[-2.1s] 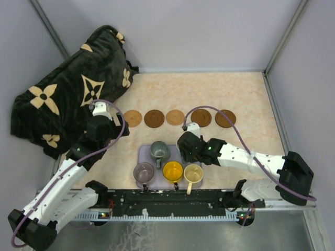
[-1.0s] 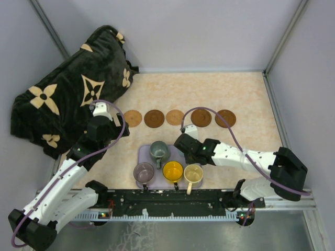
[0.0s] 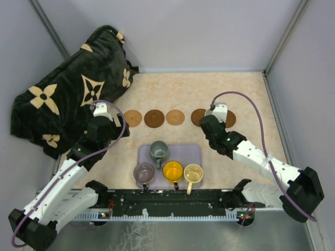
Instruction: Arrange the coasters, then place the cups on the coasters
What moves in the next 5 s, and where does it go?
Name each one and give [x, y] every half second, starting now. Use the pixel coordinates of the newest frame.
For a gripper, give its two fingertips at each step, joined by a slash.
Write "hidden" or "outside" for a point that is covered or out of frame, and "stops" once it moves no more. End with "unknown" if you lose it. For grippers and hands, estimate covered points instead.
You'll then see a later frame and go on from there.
light blue mug: [214, 117] [224, 111] [228, 109] [229, 109] [229, 110] [229, 111] stops
robot's right gripper: [212, 129]/[214, 129] [228, 120]/[230, 120] [225, 118]/[227, 118] [228, 118]/[230, 118] [227, 120]/[229, 120] [228, 121]/[230, 121] [227, 122]/[229, 122] [227, 122]/[229, 122] [225, 119]/[233, 120] [226, 119]/[235, 120] [226, 125]/[235, 126]

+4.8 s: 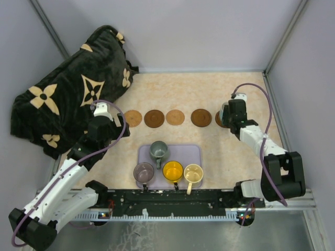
robot's left gripper: [110, 127]/[128, 124] [110, 128]/[128, 125] [110, 128]/[128, 125] [110, 128]/[128, 125] [112, 129]/[130, 126] [114, 129]/[132, 127] stops
robot's right gripper: [226, 121]/[234, 122] [227, 125]/[235, 126] [227, 124]/[235, 126] [219, 129]/[227, 131] [203, 149]/[210, 149] [193, 162]/[202, 161] [186, 180]/[202, 177] [187, 183]/[202, 182] [191, 186]/[198, 186] [193, 187]/[196, 187] [194, 185]/[196, 185]

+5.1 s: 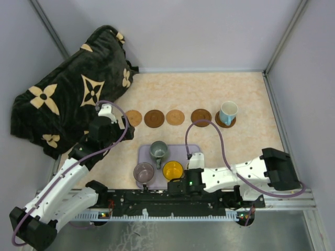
cream mug: [195, 170] hidden [211, 140] [205, 119] [207, 107] hidden hidden hidden hidden hidden hidden
robot's right gripper: [195, 183]/[197, 183] [203, 175]/[205, 175] [210, 155]/[212, 155] [208, 130]/[210, 130] [206, 117]/[208, 117] [202, 119]/[204, 119] stops

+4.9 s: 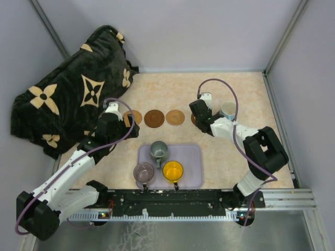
yellow mug with black handle: [173, 172] [173, 172] [173, 172] [173, 172] [173, 172] [173, 172] [173, 172] [173, 172] [173, 172] [176, 170] [181, 151]
robot's right gripper: [202, 120]/[204, 120] [200, 119]/[206, 119] [197, 118]/[210, 118] [193, 116]/[208, 117] [179, 156]/[193, 153] [176, 182]/[191, 178] [172, 187]/[182, 184] [172, 186]/[180, 183] [174, 185]/[179, 183] [178, 183]/[181, 183] [182, 171]/[184, 170]

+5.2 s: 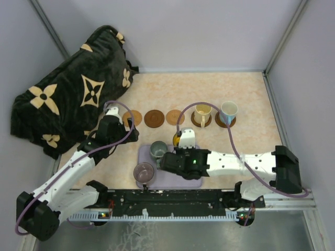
yellow mug with black handle: [183, 142] [183, 113] hidden hidden hidden hidden hidden hidden hidden hidden hidden
robot's right gripper: [183, 154]/[186, 154] [181, 122]/[184, 122] [173, 115]/[175, 115] [174, 119]/[176, 119] [174, 120]/[176, 120] [174, 120]/[176, 120] [174, 120]/[176, 120] [176, 122]/[178, 122] [174, 121]/[180, 121] [174, 121]/[179, 121] [172, 124]/[177, 124]

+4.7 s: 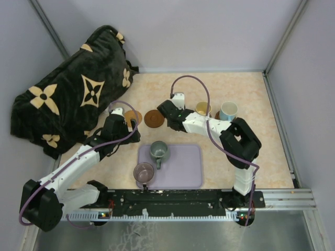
robot's left gripper: [123, 137]/[140, 135] [123, 137]/[139, 135] [123, 137]/[140, 135] [126, 136]/[142, 135] [133, 144]/[149, 145] [146, 153]/[162, 159] [148, 160]/[162, 164] [152, 160]/[162, 163] [152, 162]/[158, 163] [153, 162]/[156, 163] [149, 155]/[153, 156]
robot's right gripper: [173, 122]/[178, 122] [172, 125]/[178, 125] [174, 123]/[185, 123] [187, 122]/[201, 124] [191, 125]/[205, 127] [192, 127]/[206, 129] [196, 130]/[209, 132] stops

